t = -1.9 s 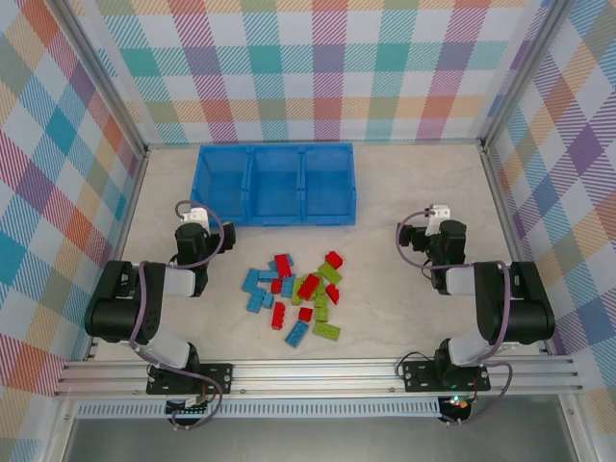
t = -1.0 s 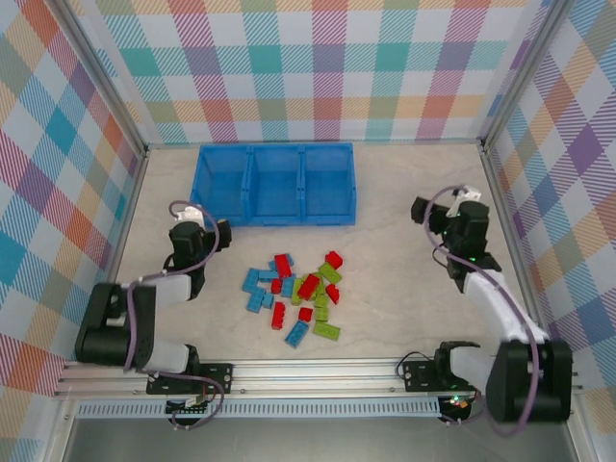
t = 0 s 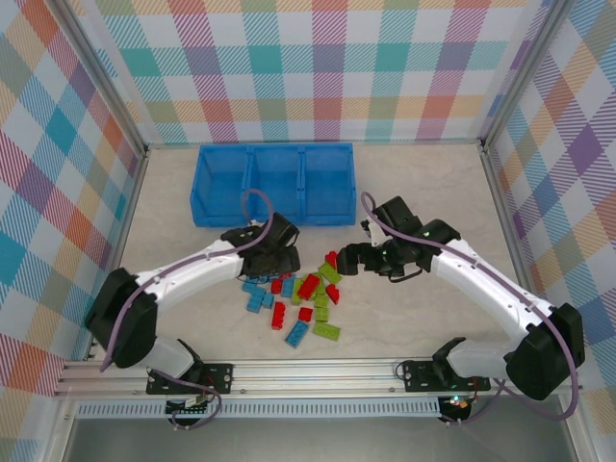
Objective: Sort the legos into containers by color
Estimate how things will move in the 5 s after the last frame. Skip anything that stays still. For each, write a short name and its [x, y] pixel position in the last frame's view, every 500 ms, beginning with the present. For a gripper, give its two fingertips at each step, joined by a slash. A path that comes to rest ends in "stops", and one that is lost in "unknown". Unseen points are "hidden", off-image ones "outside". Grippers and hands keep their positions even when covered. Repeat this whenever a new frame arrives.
long red brick: [282, 266] [275, 251] [267, 236] [260, 221] [226, 176] [219, 193] stops
long red brick: [308, 286] [308, 286] [308, 286] [308, 286] [308, 286] [308, 286] [308, 286] [308, 286] [305, 271] [254, 206] [222, 182]
robot's left gripper: [264, 267]/[290, 262] [271, 265]/[287, 263] [274, 263]/[283, 262] [251, 218]/[259, 215] [214, 174]/[225, 168] [215, 170]/[233, 160] [254, 233]/[279, 258] [240, 262]/[258, 300] [239, 258]/[257, 296] [191, 224]/[233, 240] [177, 233]/[221, 239]
robot's right gripper: [341, 268]/[372, 269] [347, 269]/[379, 271] [349, 267]/[381, 270] [349, 265]/[382, 269] [348, 260]/[380, 266] [341, 250]/[373, 257] [310, 276]/[341, 276] [296, 280]/[321, 283] [308, 278]/[315, 279] [251, 198]/[258, 196] [221, 181]/[227, 178]

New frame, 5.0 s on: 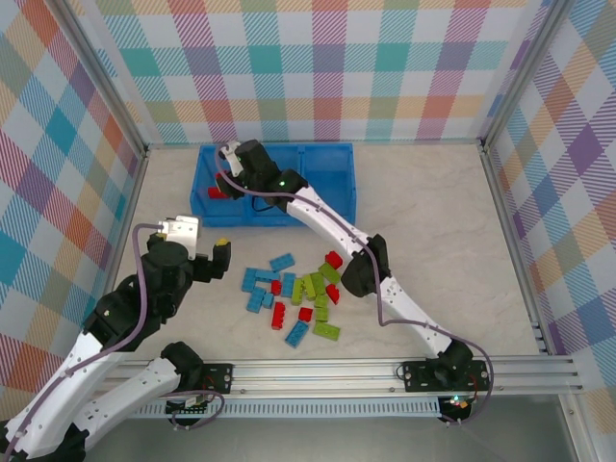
long red brick: [219, 193] [231, 192] [232, 190] [234, 189] [234, 189] [234, 189] hidden hidden hidden hidden [234, 189]
long blue brick: [281, 262] [281, 262] hidden hidden [281, 262] [279, 263] [280, 232] [283, 193] [286, 186] [288, 188] [290, 190]
robot's left gripper: [178, 233]/[221, 239] [176, 236]/[220, 240] [206, 247]/[244, 244] [246, 252]/[279, 259] [266, 251]/[292, 261] [277, 255]/[289, 260] [276, 230]/[285, 232] [275, 170]/[285, 170] [264, 166]/[283, 165] [263, 224]/[285, 253] [261, 258]/[277, 295]
robot's right gripper: [220, 181]/[227, 178] [219, 180]/[236, 170] [254, 188]/[276, 167] [312, 237]/[335, 209] [344, 272]/[371, 247] [341, 269]/[369, 247] [340, 261]/[371, 242] [341, 252]/[374, 238] [343, 265]/[373, 259] [329, 279]/[352, 275] [325, 279]/[344, 276]

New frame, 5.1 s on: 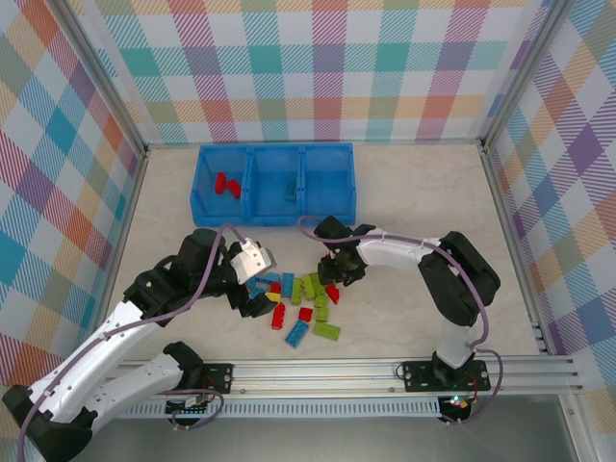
long green brick: [329, 273] [330, 256] [330, 206] hidden [317, 202] stops
small red brick: hidden hidden [339, 256] [339, 256] [339, 256] hidden hidden hidden hidden [226, 189] [226, 197]
robot's left gripper: [262, 259]/[278, 295] [263, 257]/[278, 294] [258, 251]/[277, 286] [243, 241]/[275, 259] [274, 253]/[304, 251] [317, 264]/[345, 261] [331, 258]/[350, 255] [327, 252]/[337, 251] [239, 181]/[249, 178] [214, 186]/[228, 180] [205, 174]/[225, 167]
robot's right gripper: [326, 279]/[344, 276] [332, 278]/[342, 276] [328, 213]/[339, 213] [320, 184]/[336, 184] [349, 215]/[376, 213] [374, 275]/[407, 277] [367, 290]/[397, 293] [355, 299]/[381, 306] [354, 283]/[380, 290] [351, 253]/[379, 258] [329, 250]/[358, 251]

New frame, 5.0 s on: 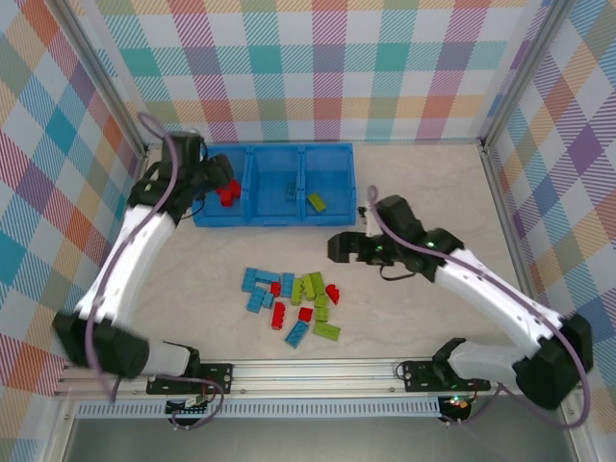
long blue brick: [268, 277] hidden hidden hidden hidden hidden [269, 191] stops
robot's left gripper: [204, 174]/[225, 167] [203, 254]/[229, 277] [216, 270]/[237, 308] [222, 267]/[242, 304] [224, 255]/[248, 289] [222, 252]/[248, 286] [227, 247]/[257, 265] [279, 278]/[303, 280] [284, 294]/[301, 294] [289, 295]/[301, 296] [293, 292]/[301, 292]
robot's right gripper: [330, 250]/[359, 251] [270, 270]/[292, 256] [257, 282]/[273, 269] [268, 275]/[274, 271] [279, 182]/[286, 179] [269, 178]/[280, 173] [290, 194]/[306, 185] [342, 258]/[373, 248] [341, 271]/[373, 265] stops

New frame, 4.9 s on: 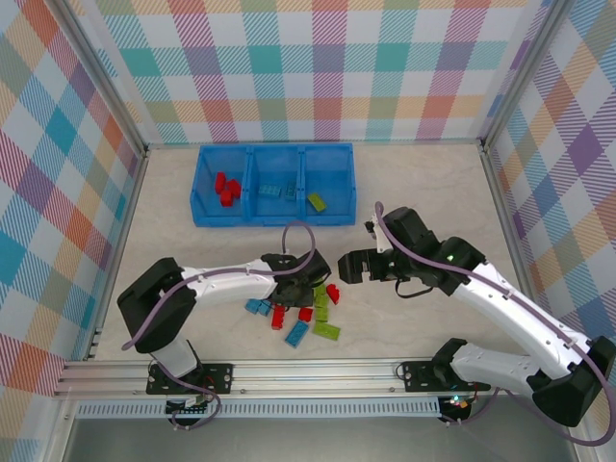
long blue brick: hidden [287, 283] [287, 283] [287, 283] [287, 283] [287, 283] [286, 283] hidden [279, 189] [262, 208] [262, 208]
robot's left gripper: [293, 296]/[300, 296] [309, 210]/[316, 209] [321, 182]/[333, 180] [284, 191]/[299, 195] [226, 272]/[241, 301] [233, 278]/[246, 320] [236, 278]/[250, 319] [228, 258]/[255, 288] [220, 250]/[254, 272] [219, 251]/[253, 271] [231, 251]/[264, 271]
robot's right gripper: [342, 269]/[375, 264] [353, 261]/[386, 259] [356, 261]/[389, 262] [338, 276]/[368, 274] [288, 279]/[306, 280] [278, 278]/[296, 281] [283, 279]/[292, 281] [274, 201]/[283, 199] [275, 176]/[288, 171] [288, 187]/[304, 178] [305, 248]/[323, 240]

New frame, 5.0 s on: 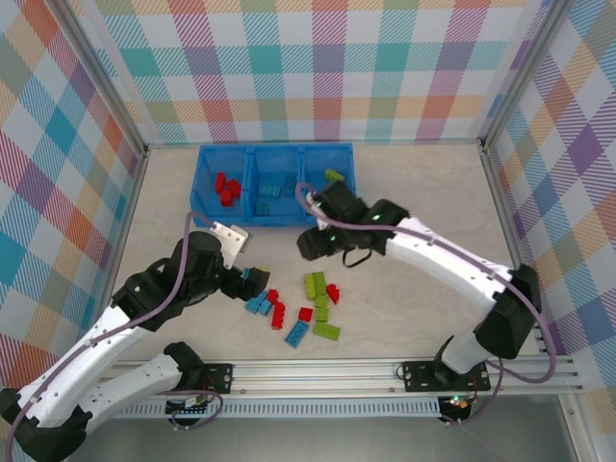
long green brick: [309, 287] [309, 287] [309, 287] [321, 225] hidden [327, 184] stops
robot's left gripper: [231, 251]/[264, 270] [236, 263]/[263, 291] [238, 264]/[265, 292] [247, 260]/[274, 286] [251, 262]/[281, 277] [252, 270]/[285, 270] [320, 292]/[347, 288] [325, 294]/[345, 290] [333, 290]/[341, 289] [326, 254]/[331, 253] [222, 185]/[226, 183]
robot's right gripper: [305, 246]/[324, 239] [303, 284]/[319, 279] [305, 288]/[312, 285] [316, 227]/[323, 226] [313, 185]/[326, 182] [331, 206]/[354, 201] [386, 274]/[422, 277] [392, 283]/[427, 288] [388, 287]/[423, 292] [370, 290]/[398, 298] [358, 275]/[383, 285]

